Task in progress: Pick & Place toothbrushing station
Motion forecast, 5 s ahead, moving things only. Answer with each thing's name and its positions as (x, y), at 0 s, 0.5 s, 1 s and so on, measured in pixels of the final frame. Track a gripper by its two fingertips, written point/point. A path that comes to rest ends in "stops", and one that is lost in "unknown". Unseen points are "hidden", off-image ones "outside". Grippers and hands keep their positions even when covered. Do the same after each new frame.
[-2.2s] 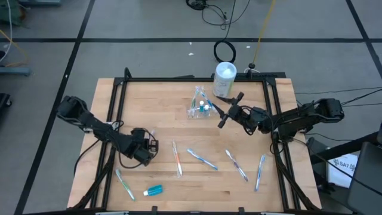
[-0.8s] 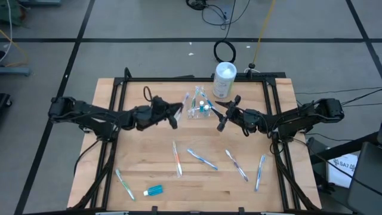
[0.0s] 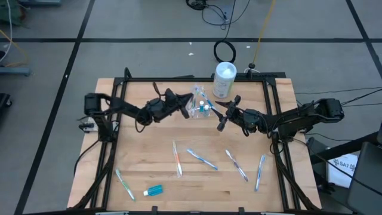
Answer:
robot's left gripper: (192, 94)/(192, 94) (193, 99)/(193, 99) (192, 102)/(192, 103) (191, 104)/(192, 105) (191, 104)/(192, 105) (192, 106)/(193, 107) (190, 104)/(194, 108) (184, 102)/(186, 106) (182, 104)/(184, 109) (179, 107)/(182, 111) (179, 107)/(182, 112)
robot's right gripper: (212, 107)/(215, 102) (212, 108)/(215, 102) (212, 108)/(215, 102) (212, 108)/(215, 103) (212, 108)/(215, 103) (212, 109)/(215, 104) (212, 109)/(215, 104) (207, 127)/(208, 121) (212, 152)/(213, 146) (230, 164)/(232, 158) (231, 159)/(234, 154)

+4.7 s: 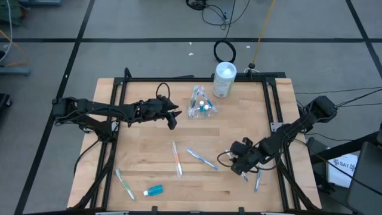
dark purple and white wrapped toothbrush: (236, 165) (238, 165) (230, 151) (222, 137) (219, 115) (216, 101) (213, 98) (211, 101) (209, 102) (205, 101) (205, 101)
robot's left gripper: (179, 107)/(182, 112) (179, 107)/(182, 112) (179, 107)/(182, 112) (179, 107)/(182, 112) (179, 107)/(182, 112) (179, 107)/(182, 112) (179, 107)/(182, 112) (179, 107)/(182, 112) (178, 108)/(181, 112) (178, 110)/(181, 114) (177, 123)/(180, 127)
robot's right gripper: (230, 160)/(233, 155) (231, 159)/(233, 154) (231, 156)/(232, 155) (215, 136)/(215, 136) (213, 106)/(213, 105) (211, 92)/(211, 92) (209, 91)/(209, 91) (209, 94)/(209, 94) (209, 99)/(210, 99) (207, 103)/(210, 99) (209, 104)/(213, 98)

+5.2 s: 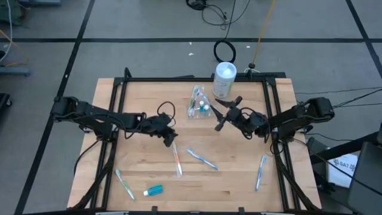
green wrapped toothbrush: (125, 185) (125, 185) (125, 185) (125, 185) (125, 185) (127, 185) (131, 186) (138, 182) (156, 155) (180, 124) (188, 119)
robot's left gripper: (175, 131)/(178, 135) (154, 169)/(158, 171) (129, 175)/(136, 174) (130, 180)/(137, 180) (119, 187)/(125, 189) (120, 190)/(125, 192) (123, 191)/(124, 192) (132, 187)/(132, 187) (151, 156)/(151, 156) (180, 125)/(180, 125) (188, 106)/(188, 106)
robot's right gripper: (210, 105)/(215, 99) (211, 102)/(216, 97) (211, 102)/(216, 96) (213, 99)/(217, 93) (214, 95)/(218, 90) (211, 99)/(215, 93) (211, 98)/(215, 93) (211, 98)/(215, 93) (211, 99)/(215, 93) (208, 103)/(212, 98) (216, 102)/(220, 97)

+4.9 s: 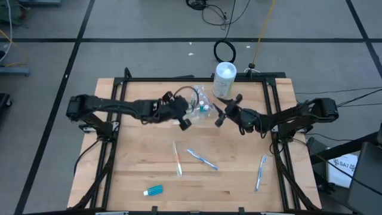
green wrapped toothbrush: (187, 118) (189, 121) (190, 124) (191, 124) (191, 124) (188, 128) (188, 119) (196, 118) (204, 122) stops
robot's left gripper: (188, 107)/(188, 107) (188, 115)/(188, 115) (183, 127)/(183, 130) (184, 122)/(185, 128) (183, 123)/(184, 127) (181, 128)/(181, 129) (180, 122)/(180, 123) (185, 119)/(185, 120) (196, 126)/(196, 126) stops
robot's right gripper: (212, 103)/(216, 99) (217, 104)/(221, 99) (217, 104)/(221, 99) (217, 104)/(221, 99) (217, 104)/(221, 100) (216, 105)/(220, 100) (213, 114)/(215, 109) (208, 125)/(209, 117) (206, 129)/(205, 119) (204, 123)/(204, 121) (203, 120)/(203, 120)

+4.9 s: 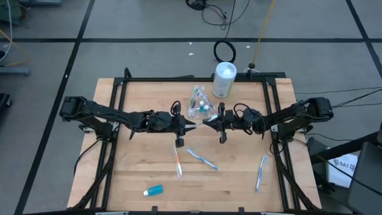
green wrapped toothbrush: (204, 122) (202, 121) (202, 121) (202, 121) (202, 119) (195, 103) (190, 92) (193, 99) (194, 102) stops
robot's left gripper: (196, 124)/(196, 127) (197, 119)/(198, 127) (200, 122)/(200, 128) (200, 124)/(200, 125) (199, 123)/(199, 123) (196, 101)/(196, 102) (189, 92)/(189, 92) (195, 99)/(195, 99) (195, 106)/(195, 106) (194, 107)/(196, 109) (192, 105)/(196, 109)
robot's right gripper: (203, 121)/(203, 120) (199, 120)/(199, 120) (198, 121)/(198, 121) (198, 121)/(198, 121) (201, 123)/(201, 118) (210, 121)/(212, 115) stops

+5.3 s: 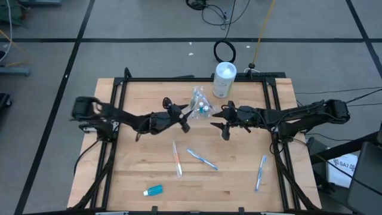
blue wrapped toothbrush: (260, 173) (260, 173) (260, 173) (260, 173) (260, 173) (260, 173) (261, 173) (260, 174) (244, 159) (229, 139) (220, 106)
robot's left gripper: (189, 105)/(193, 110) (175, 112)/(178, 118) (174, 112)/(177, 118) (175, 112)/(177, 118) (174, 109)/(177, 115) stops
robot's right gripper: (211, 122)/(212, 116) (211, 135)/(212, 129) (228, 165)/(230, 162) (243, 180)/(247, 179) (260, 172)/(264, 172) (260, 165)/(264, 165) (260, 165)/(265, 165) (259, 161)/(263, 160) (248, 158)/(249, 157) (224, 136)/(225, 136) (218, 98)/(218, 97)

